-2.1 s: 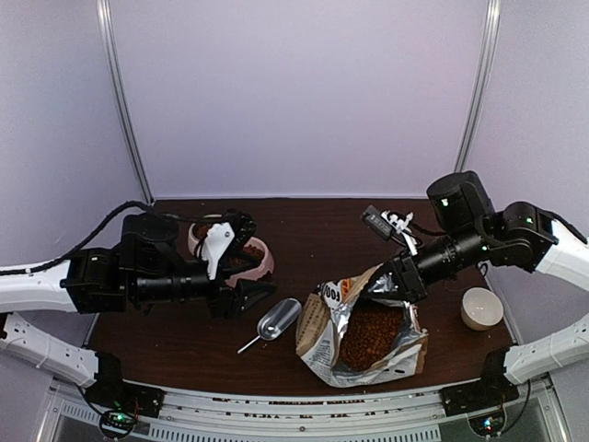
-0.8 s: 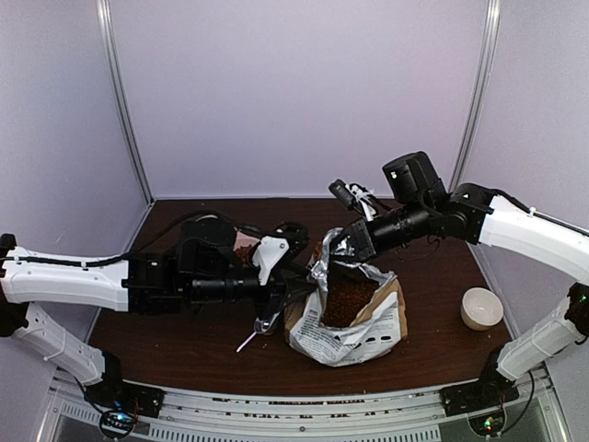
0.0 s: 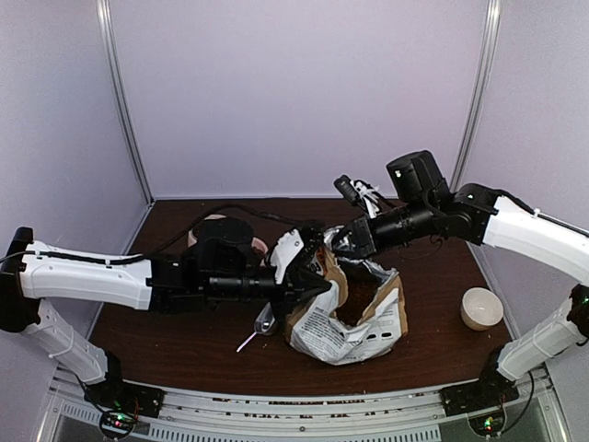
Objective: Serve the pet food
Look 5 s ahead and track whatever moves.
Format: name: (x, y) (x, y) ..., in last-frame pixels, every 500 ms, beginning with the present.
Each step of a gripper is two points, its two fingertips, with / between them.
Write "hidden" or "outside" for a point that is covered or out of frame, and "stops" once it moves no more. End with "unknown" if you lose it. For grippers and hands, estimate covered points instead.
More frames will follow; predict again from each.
white and brown pet food bag: (348, 302) (348, 293) (348, 290) (348, 288) (348, 292) (347, 295) (347, 297) (349, 295) (348, 295) (349, 300) (345, 300)
left gripper: (331, 286)/(329, 283) (324, 277)/(322, 274) (319, 273)/(318, 271) (314, 269)/(312, 267) (304, 271)/(302, 268) (294, 272)/(293, 270) (289, 272)/(284, 265) (294, 267)/(275, 237) (309, 273)/(297, 251) (299, 267)/(299, 264) (295, 266)/(294, 263)
right gripper: (331, 251)/(331, 242) (358, 213)/(359, 209) (411, 254)/(422, 243) (395, 300)/(406, 287) (395, 300)/(403, 290) (396, 299)/(400, 294) (396, 297)/(398, 295) (395, 296)/(397, 294) (394, 293)/(397, 290) (396, 274)/(407, 265) (384, 269)/(403, 248)

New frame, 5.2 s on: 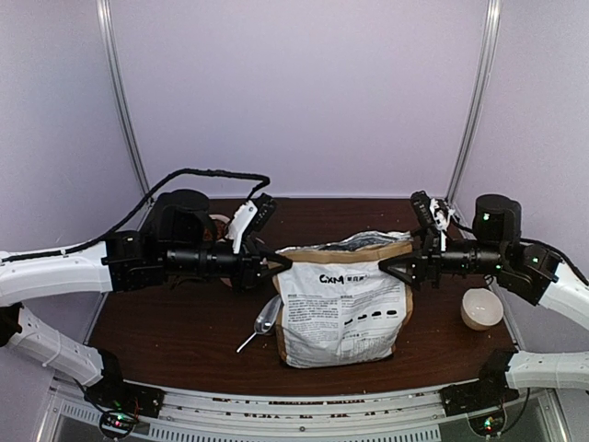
white and brown pet food bag: (343, 299) (348, 305) (359, 320) (351, 316) (351, 319) (352, 324) (356, 324) stops
left gripper: (293, 265)/(292, 262) (294, 272)/(293, 269) (304, 279)/(304, 275) (296, 277)/(295, 274) (296, 278)/(295, 275) (299, 281)/(298, 277) (309, 284)/(302, 266) (315, 283)/(310, 272) (318, 283)/(315, 277) (320, 284)/(314, 274) (324, 281)/(323, 278)
right gripper: (378, 266)/(401, 239) (396, 266)/(398, 262) (409, 274)/(411, 271) (404, 248)/(414, 228) (376, 259)/(386, 241) (343, 281)/(349, 270) (347, 284)/(352, 276) (336, 286)/(341, 278) (324, 286)/(330, 278) (324, 284)/(329, 277) (329, 282)/(335, 274)

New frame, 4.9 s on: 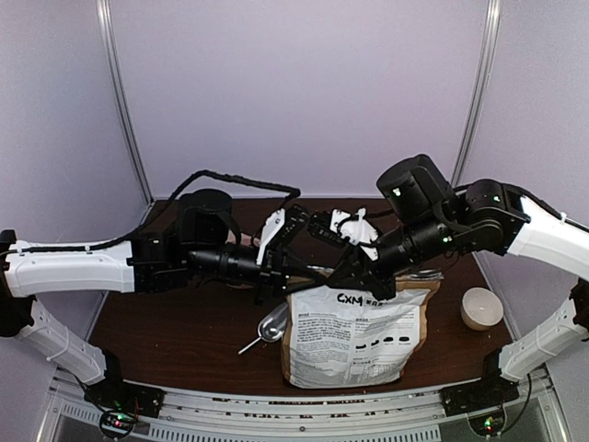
white and brown pet food bag: (358, 325) (355, 325) (352, 323) (347, 320) stops
left gripper: (328, 282)/(326, 278) (318, 280)/(317, 277) (315, 280)/(314, 276) (311, 280)/(310, 276) (305, 279)/(304, 276) (299, 261)/(291, 247) (327, 229)/(305, 197) (372, 256)/(358, 235) (382, 268)/(372, 253) (389, 269)/(380, 257) (396, 271)/(390, 263)
right gripper: (326, 284)/(331, 276) (340, 279)/(346, 271) (358, 275)/(363, 269) (381, 270)/(385, 265) (398, 271)/(401, 265) (410, 265)/(420, 248) (417, 258)/(434, 225) (407, 264)/(414, 240) (402, 263)/(408, 251) (402, 264)/(406, 259) (404, 267)/(407, 263)

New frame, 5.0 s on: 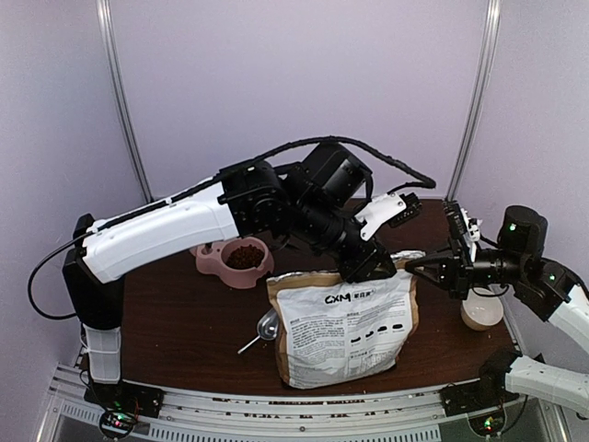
left gripper: (397, 272)/(391, 263) (392, 270)/(387, 263) (391, 270)/(387, 263) (389, 270)/(386, 263) (392, 272)/(388, 265) (388, 273)/(384, 265) (381, 274)/(377, 266) (375, 275)/(371, 267) (366, 275)/(362, 267) (354, 273)/(351, 266) (349, 272)/(346, 265)
right gripper: (404, 267)/(407, 263) (403, 267)/(406, 263) (396, 269)/(403, 262) (390, 268)/(394, 263) (396, 269)/(399, 264) (400, 269)/(403, 264) (401, 269)/(404, 265) (402, 269)/(404, 265) stops

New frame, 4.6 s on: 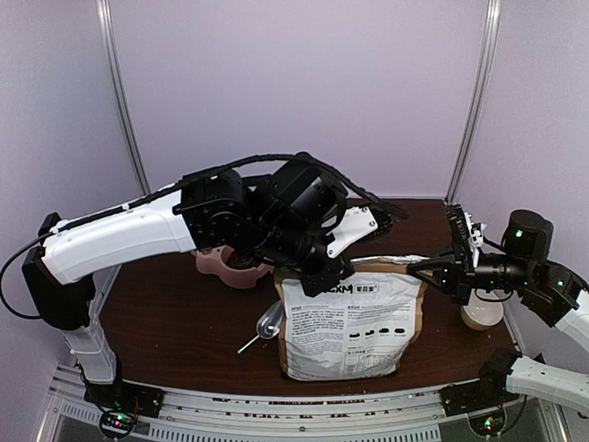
left gripper: (353, 273)/(350, 265) (348, 272)/(345, 264) (336, 270)/(333, 263) (324, 269)/(320, 262) (313, 267)/(309, 260) (303, 264)/(297, 256) (274, 256)/(262, 241) (247, 243)/(231, 227) (222, 221)/(212, 214) (218, 234)/(207, 221) (218, 239)/(206, 224)
right gripper: (406, 270)/(409, 266) (406, 270)/(409, 265) (407, 269)/(409, 265) (408, 269)/(410, 265) (408, 269)/(410, 265) (409, 268)/(412, 262) (416, 263)/(418, 247) (404, 255)/(409, 232) (351, 254)/(362, 227) (296, 252)/(306, 232) (292, 253)/(301, 237)

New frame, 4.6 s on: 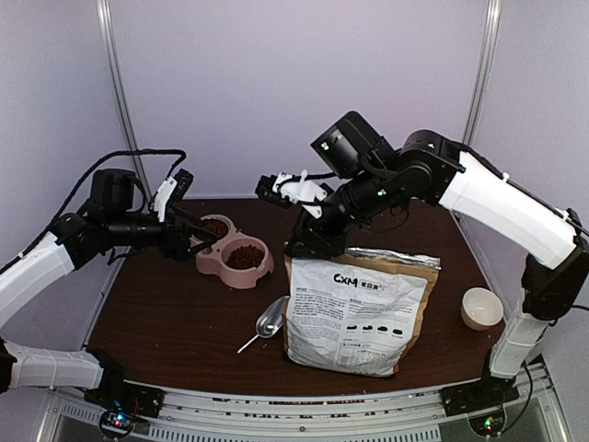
right gripper: (284, 251)/(294, 234) (294, 254)/(302, 238) (303, 256)/(311, 242) (311, 258)/(318, 246) (329, 262)/(334, 249) (335, 259)/(341, 249) (346, 262)/(352, 252) (356, 264)/(362, 254) (367, 267)/(373, 257) (378, 270)/(384, 260) (387, 270)/(393, 261)

